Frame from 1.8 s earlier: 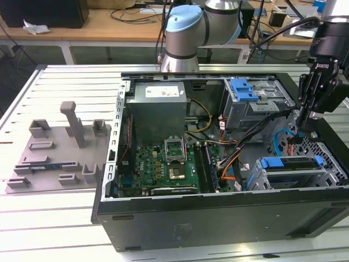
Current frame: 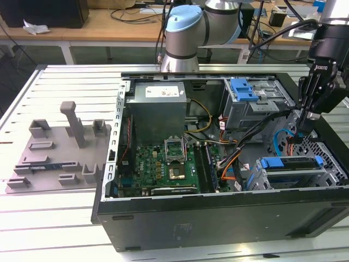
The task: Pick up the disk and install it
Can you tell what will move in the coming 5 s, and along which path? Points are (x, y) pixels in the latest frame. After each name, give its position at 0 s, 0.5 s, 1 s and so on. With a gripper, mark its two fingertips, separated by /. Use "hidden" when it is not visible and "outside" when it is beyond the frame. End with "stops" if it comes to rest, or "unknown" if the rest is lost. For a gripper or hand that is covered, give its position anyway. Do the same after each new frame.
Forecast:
gripper: (302, 129)/(304, 130) (303, 129)/(304, 130) (301, 129)/(303, 130) (301, 127)/(302, 128) (305, 127)/(307, 128) (305, 129)/(307, 130) (305, 130)/(306, 132) (304, 132)/(306, 134) (304, 135)/(306, 136) (305, 138)/(306, 139) (306, 140)/(308, 142)

